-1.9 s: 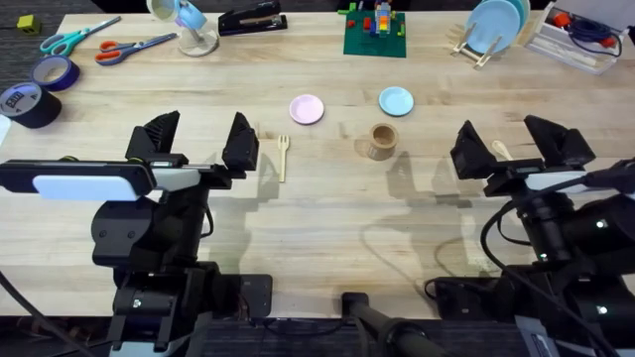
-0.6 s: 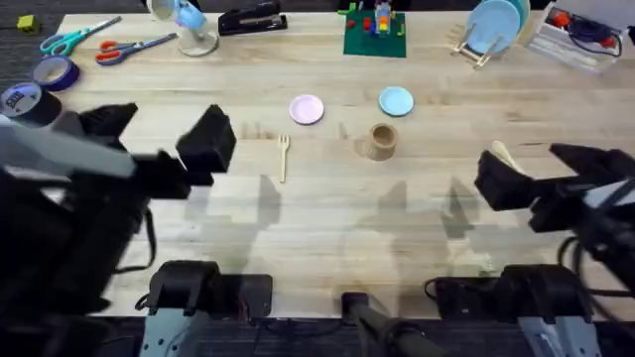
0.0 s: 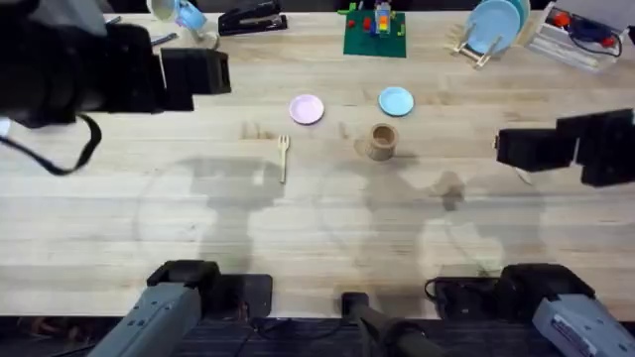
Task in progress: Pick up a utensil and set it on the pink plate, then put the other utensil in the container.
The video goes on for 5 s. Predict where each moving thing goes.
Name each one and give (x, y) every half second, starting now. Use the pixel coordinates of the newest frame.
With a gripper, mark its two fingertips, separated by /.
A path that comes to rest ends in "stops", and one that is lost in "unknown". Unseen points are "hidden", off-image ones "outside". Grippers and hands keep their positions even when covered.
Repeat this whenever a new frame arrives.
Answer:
wooden fork: (284, 158) (284, 158) (284, 158) (284, 158) (284, 158) (284, 158) (284, 158) (284, 158) (286, 158) (287, 158) (286, 137)
robot's left gripper: (135, 76)/(208, 75) (147, 80)/(216, 79) (194, 94)/(256, 93) (241, 109)/(295, 112) (249, 145)/(295, 146) (253, 151)/(297, 149) (257, 157)/(298, 155) (263, 154)/(305, 155) (268, 154)/(301, 155) (286, 154)/(286, 154) (286, 135)/(286, 135)
robot's right gripper: (503, 137)/(570, 129) (495, 124)/(558, 114) stops

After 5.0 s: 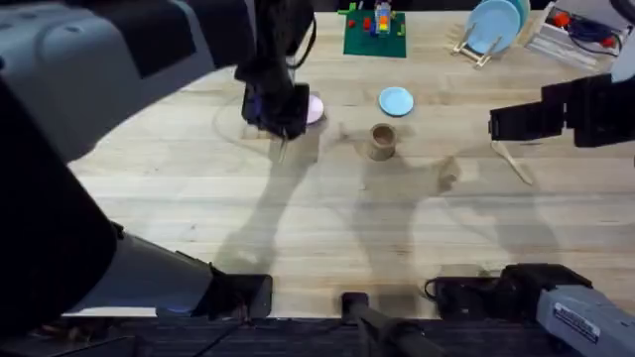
wooden fork: (286, 137) (296, 100) (303, 97) (302, 107) stops
robot's left gripper: (286, 135)/(286, 135) (297, 95)/(297, 95) (304, 94)/(304, 94) (304, 105)/(304, 105) (299, 104)/(310, 104) (293, 102)/(312, 104) (265, 89)/(306, 91) (231, 81)/(294, 86) (221, 109)/(283, 115) (216, 107)/(280, 115) (213, 123)/(276, 132)
robot's right gripper: (496, 124)/(559, 113) (496, 124)/(559, 114) (496, 124)/(559, 114) (496, 124)/(559, 113) (496, 124)/(559, 113) (496, 124)/(559, 113) (496, 124)/(559, 113) (496, 124)/(559, 114) (496, 124)/(559, 114) (496, 123)/(559, 113) (503, 141)/(562, 114)

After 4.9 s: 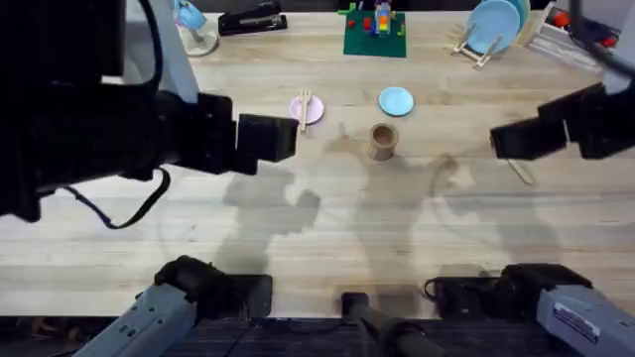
wooden spoon: (510, 161) (510, 161) (510, 161) (510, 161) (510, 161) (510, 161) (508, 158) (513, 153) (520, 147) (525, 135) (513, 102)
robot's right gripper: (497, 135)/(558, 112) (534, 140)/(594, 116) (511, 150)/(551, 131) (503, 155)/(544, 139) (491, 161)/(529, 145) (486, 163)/(522, 149) (505, 148)/(505, 148) (505, 148)/(505, 148) (509, 151)/(509, 151) (526, 126)/(526, 126) (511, 95)/(511, 95)

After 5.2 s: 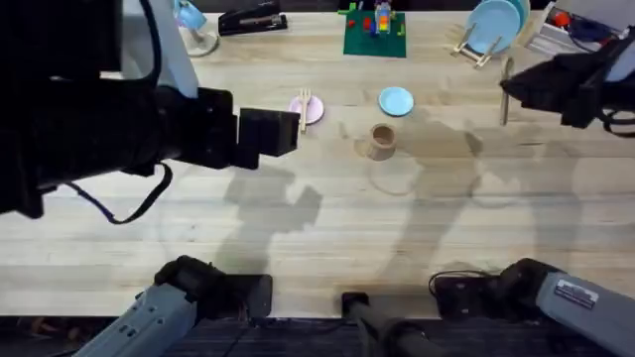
wooden spoon: (506, 89) (492, 65) (452, 77) (430, 83) (409, 97) (396, 102) (390, 107) (386, 115) (381, 125) (376, 130) (376, 130)
robot's right gripper: (507, 80)/(507, 80) (497, 56)/(497, 56) (458, 64)/(458, 64) (432, 74)/(432, 74) (408, 91)/(408, 91) (398, 92)/(398, 92) (394, 93)/(394, 93) (387, 107)/(387, 107) (386, 115)/(385, 105) (387, 128)/(384, 93) (397, 106)/(396, 85)

